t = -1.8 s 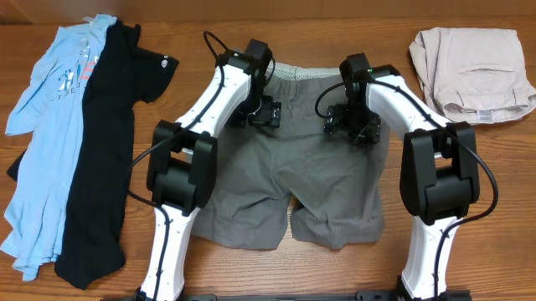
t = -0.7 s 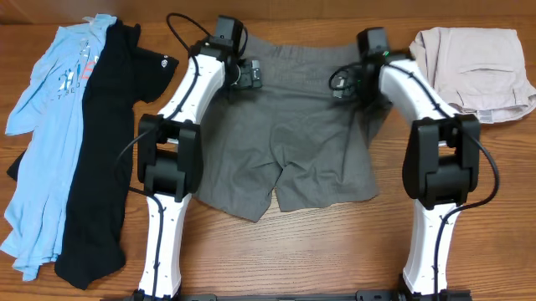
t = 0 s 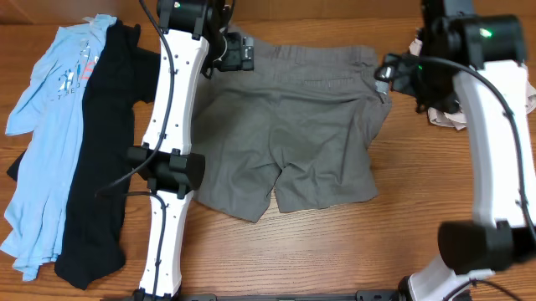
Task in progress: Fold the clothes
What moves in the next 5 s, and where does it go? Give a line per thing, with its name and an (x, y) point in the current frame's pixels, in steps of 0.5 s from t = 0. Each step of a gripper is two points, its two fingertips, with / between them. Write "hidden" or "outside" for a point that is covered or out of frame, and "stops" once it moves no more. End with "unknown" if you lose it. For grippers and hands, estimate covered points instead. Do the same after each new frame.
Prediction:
grey shorts: (281, 125) (281, 125) (281, 125) (281, 125) (281, 125) (286, 127) (288, 128) (290, 130) (291, 130) (297, 133) (310, 140)
robot's left gripper: (211, 70)/(251, 66) (250, 76)/(294, 82) (186, 90)/(237, 95) (167, 92)/(219, 95) (166, 91)/(218, 94) (166, 91)/(218, 94) (168, 84)/(220, 87) (207, 67)/(248, 76) (212, 65)/(250, 75) (216, 50)/(253, 62) (217, 47)/(254, 60)
robot's right gripper: (381, 90)/(428, 104) (380, 126)/(428, 137) (355, 154)/(392, 160) (357, 166)/(375, 169) (363, 163)/(363, 163) (395, 180)/(395, 180) (390, 181)/(408, 194) (348, 154)/(378, 165) (336, 165)/(350, 169) (366, 171)/(380, 177) (397, 170)/(411, 180)

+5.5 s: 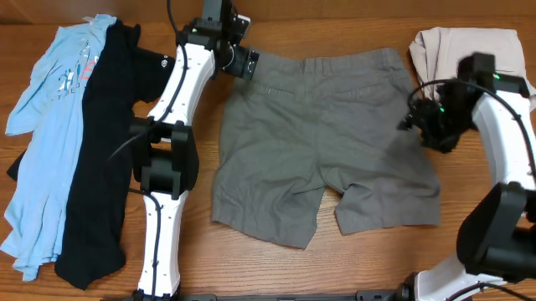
grey shorts: (322, 145) (322, 145) (296, 163) (278, 166) (263, 173) (258, 174) (256, 174) (256, 174) (268, 159) (275, 156) (275, 156)
robot's left gripper: (222, 59)/(254, 69) (245, 80)/(247, 81) (192, 131)/(196, 131) (174, 143)/(175, 143) (142, 164)/(156, 163) (125, 162)/(169, 155) (126, 115)/(173, 106) (127, 113)/(174, 104) (127, 112)/(174, 103) (129, 95)/(176, 90) (119, 111)/(169, 108)
robot's right gripper: (394, 125)/(419, 139) (385, 121)/(411, 135) (378, 115)/(404, 127) (341, 128)/(367, 136) (341, 131)/(368, 139) (331, 143)/(360, 149) (321, 175)/(353, 182) (325, 167)/(355, 178) (347, 106)/(374, 119) (366, 78)/(401, 93) (372, 48)/(413, 67)

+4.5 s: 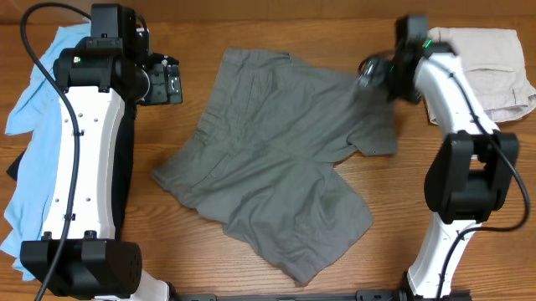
grey shorts: (275, 156) (275, 156) (275, 156) (275, 156) (275, 156) (276, 153) (278, 150) (285, 147) (291, 145) stops
robot's left gripper: (129, 95)/(176, 90) (119, 111)/(169, 108) (107, 152)/(161, 143) (114, 168)/(160, 152) (124, 170)/(167, 153) (125, 168)/(168, 152) (130, 179)/(170, 161) (144, 177)/(179, 158) (165, 207)/(188, 183) (166, 208)/(182, 187) (169, 195)/(183, 176)
robot's right gripper: (366, 78)/(401, 93) (372, 48)/(413, 67) (323, 127)/(369, 133) (287, 247)/(320, 234) (288, 277)/(311, 264) (301, 275)/(302, 275) (338, 254)/(338, 254) (354, 234)/(354, 234) (349, 224)/(349, 224) (350, 221)/(350, 221) (350, 220)/(350, 220)

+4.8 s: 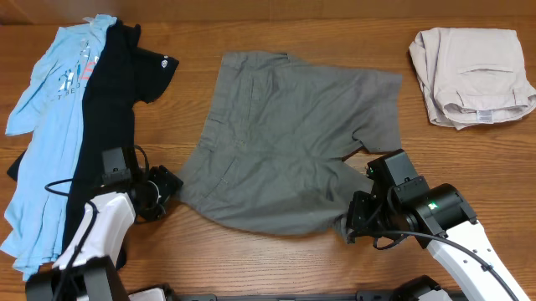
grey shorts: (291, 145) (290, 144) (283, 145) (267, 157) (262, 149) (259, 140) (259, 137) (261, 135) stops
robot's left gripper: (165, 201)/(180, 182) (184, 181)/(184, 181) (156, 167)/(156, 167) (145, 188)/(145, 188) (127, 168)/(127, 168) (124, 130)/(125, 130) (149, 106)/(149, 106) (130, 99)/(161, 78) (148, 116)/(182, 102) (152, 130)/(187, 118) (152, 130)/(186, 118)
robot's right gripper: (350, 221)/(350, 221) (350, 220)/(351, 220) (363, 229)/(363, 230) (383, 235)/(383, 235) (353, 150)/(353, 150) (349, 95)/(349, 95) (354, 97)/(354, 97) (346, 88)/(382, 97) (339, 110)/(375, 116) (332, 123)/(359, 126) (333, 122)/(352, 125)

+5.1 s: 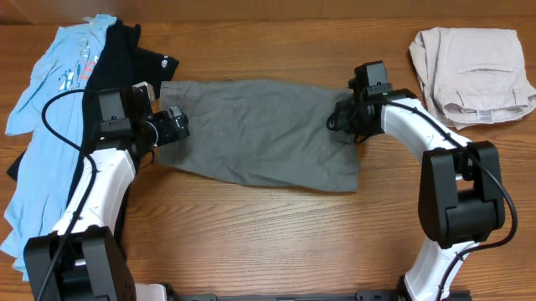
grey shorts: (261, 134) (265, 130) (269, 126) (271, 124) (271, 124) (272, 124) (274, 124) (276, 125) (305, 135) (268, 143) (247, 139)
robot's left gripper: (152, 130)/(186, 118) (151, 130)/(185, 119) (150, 130)/(184, 119) (144, 131)/(181, 120) (166, 123)/(197, 116) (157, 119)/(188, 111) (161, 122)/(191, 115) (203, 115)/(226, 114) (234, 132)/(234, 132) (192, 135)/(193, 135) (164, 120)/(165, 120)
robot's right gripper: (334, 122)/(351, 124) (343, 109)/(345, 109) (361, 79)/(377, 83) (350, 86)/(384, 94) (325, 113)/(356, 117) (325, 115)/(355, 118) (325, 115)/(355, 119) (325, 115)/(355, 119) (326, 115)/(354, 119) (326, 117)/(342, 120) (313, 133)/(314, 133)

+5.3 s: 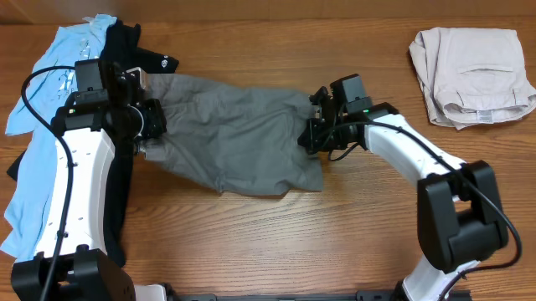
grey shorts: (234, 136) (251, 143) (272, 140) (277, 139) (280, 140) (291, 141) (291, 145) (291, 145) (290, 145) (273, 146) (249, 148)
robot's left gripper: (163, 122)/(164, 122) (203, 129)/(204, 129) (262, 111)/(263, 111) (277, 121)/(278, 121) (260, 117)/(298, 124) (230, 89)/(273, 92) (223, 118)/(264, 127) stops
robot's right gripper: (298, 142)/(298, 142) (296, 152)/(296, 152) (293, 153)/(293, 153) (297, 145)/(297, 145) (369, 48)/(374, 56) (364, 88)/(381, 100) (327, 124)/(354, 131) (319, 147)/(348, 153) (320, 150)/(353, 157) (301, 145)/(328, 157) (262, 159)/(263, 160)

